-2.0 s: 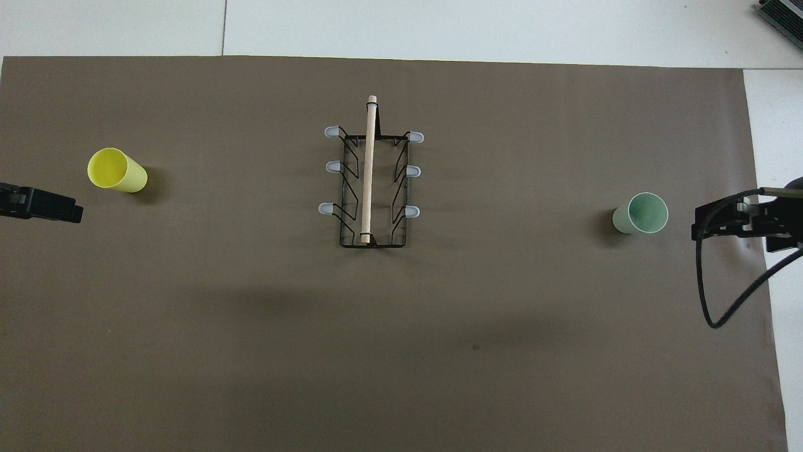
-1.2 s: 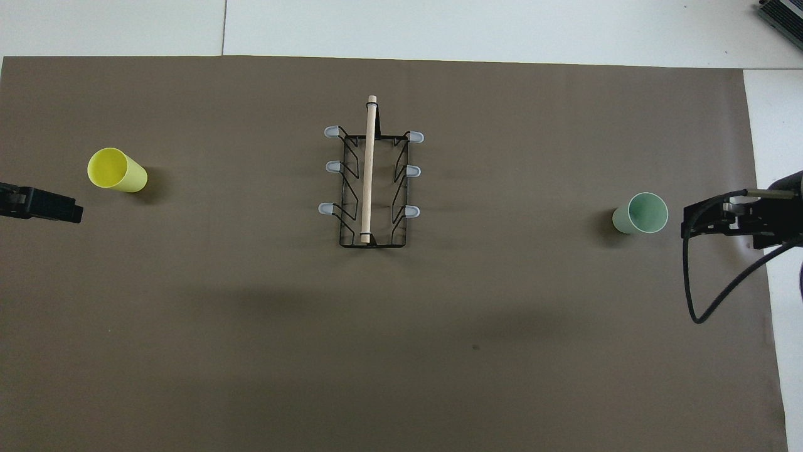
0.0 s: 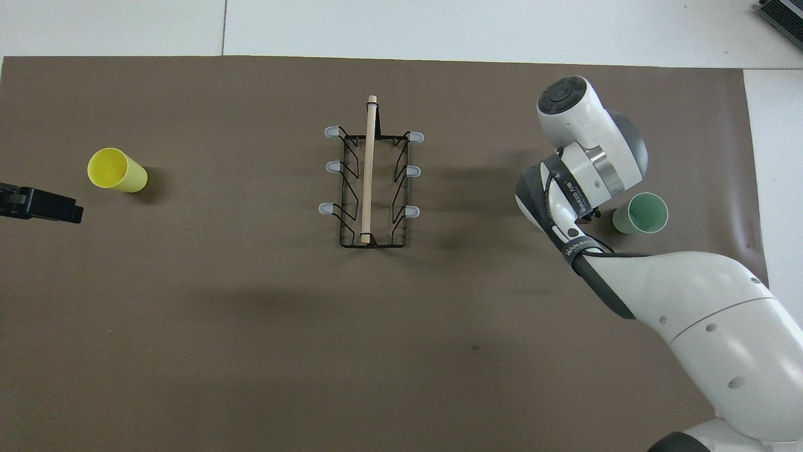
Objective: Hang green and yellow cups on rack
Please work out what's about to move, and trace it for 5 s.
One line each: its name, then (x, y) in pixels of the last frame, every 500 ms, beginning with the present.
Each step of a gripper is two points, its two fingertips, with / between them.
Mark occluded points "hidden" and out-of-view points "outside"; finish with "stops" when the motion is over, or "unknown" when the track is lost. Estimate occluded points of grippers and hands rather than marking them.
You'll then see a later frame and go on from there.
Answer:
green cup: (641, 215) (641, 215) (645, 216) (646, 216) (650, 218) (657, 222) (648, 208) (626, 213) hidden (576, 158) (547, 131)
robot's left gripper: (74, 214)/(7, 207) (74, 214)/(7, 207) (74, 214)/(7, 207) (74, 214)/(7, 208) (74, 215)/(7, 208) (75, 215)/(9, 208) (76, 215)/(10, 208) (76, 210)/(10, 204) (59, 156)/(0, 160) (69, 134)/(22, 154) (78, 132)/(44, 162)
robot's right gripper: (616, 174)/(596, 211) (618, 184)/(616, 225) (626, 190)/(627, 231) (630, 199)/(635, 241) (641, 199)/(649, 241) (653, 208)/(657, 237) (645, 193)/(641, 223) (619, 194)/(602, 224) (591, 173)/(569, 200) (570, 148)/(542, 169) (532, 111)/(505, 129)

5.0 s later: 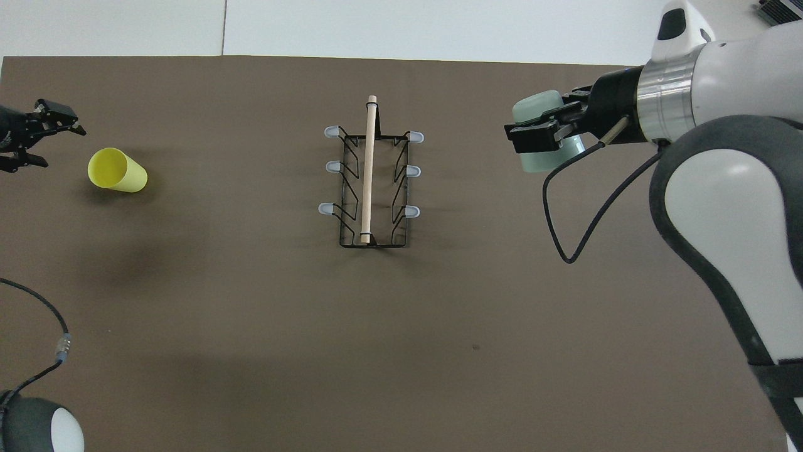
green cup: (547, 131) (528, 130) (476, 173) (465, 187) (432, 204) (421, 201) (415, 198) (408, 195) (404, 201) (402, 204) (404, 212)
yellow cup: (117, 171) (117, 171) (117, 171) (117, 171) (117, 171) (117, 171) (117, 171) (117, 172) (117, 169) (116, 164) (107, 147)
robot's left gripper: (78, 132)/(44, 162) (85, 152)/(65, 191) (80, 144)/(74, 189) (56, 149)/(61, 193) (82, 144)/(90, 185) (99, 152)/(108, 192) (118, 156)/(130, 197) (117, 157)/(133, 197) (118, 151)/(135, 191) (128, 151)/(142, 180) (119, 133)/(135, 163)
robot's right gripper: (532, 111)/(505, 129) (508, 109)/(480, 124) (474, 153)/(443, 167) (454, 178)/(424, 198) (423, 178)/(395, 202) (419, 172)/(391, 197) (413, 171)/(385, 195) (411, 168)/(384, 193) (404, 178)/(378, 202) (399, 185)/(374, 209) (402, 192)/(377, 215)

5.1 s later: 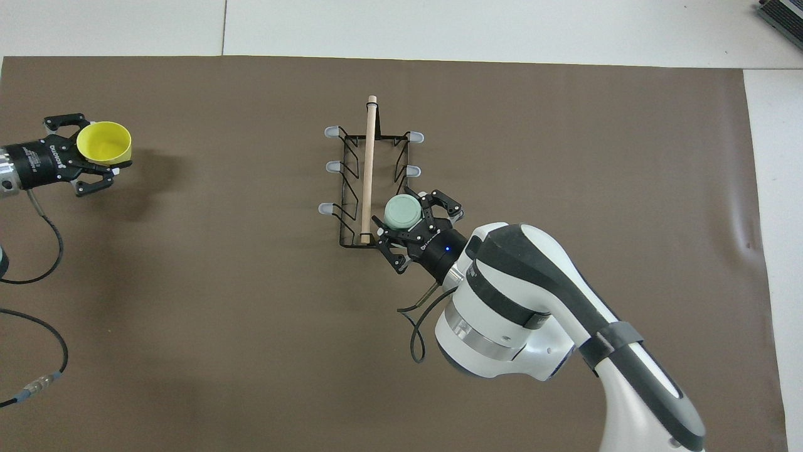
yellow cup: (105, 144) (95, 134) (119, 136) (168, 151) (218, 163) (253, 161) (264, 158) (274, 180) (281, 185) (283, 185) (301, 194)
robot's left gripper: (114, 129)/(128, 160) (91, 112)/(99, 149) (121, 109)/(118, 149) (190, 130)/(172, 164) (238, 141)/(211, 168) (267, 139)/(233, 160) (284, 144)/(249, 163) (285, 160)/(250, 182) (297, 162)/(261, 184) (289, 160)/(256, 182) (313, 171)/(281, 192)
robot's right gripper: (404, 192)/(377, 216) (419, 188)/(380, 222) (472, 163)/(426, 198) (538, 116)/(491, 157) (581, 88)/(540, 135) (607, 96)/(581, 147) (622, 125)/(602, 175) (651, 148)/(616, 189) (674, 179)/(621, 198) (716, 200)/(649, 201) (712, 218)/(647, 209)

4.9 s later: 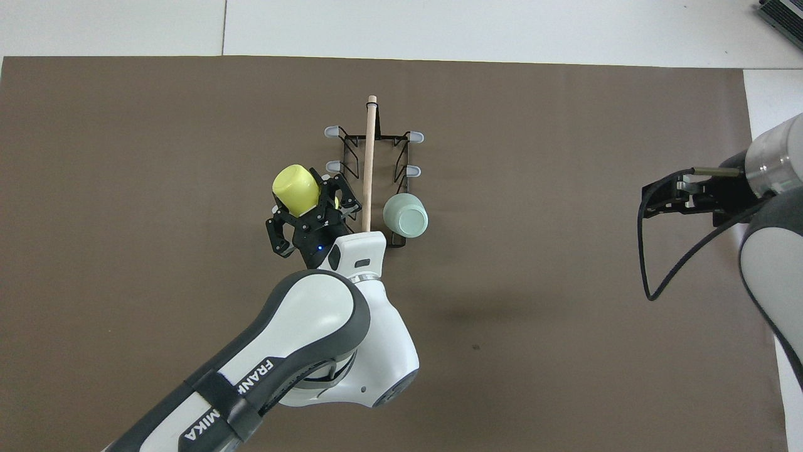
yellow cup: (299, 192) (309, 199) (322, 205) (331, 208) (336, 210) stops
robot's left gripper: (309, 169)/(277, 190) (320, 177)/(289, 197) (340, 182)/(302, 206) (349, 176)/(305, 206) (326, 153)/(276, 177) (288, 139)/(231, 153) (271, 158)/(211, 161) (230, 182)/(170, 177) (161, 205)/(102, 189) (118, 214)/(55, 200) (85, 215)/(19, 203)
robot's right gripper: (715, 218)/(648, 211) (716, 219)/(651, 210) (755, 223)/(691, 216) (754, 223)/(689, 216) (755, 222)/(690, 215) (768, 241)/(701, 237) (769, 242)/(702, 237) (760, 239)/(692, 236) stops

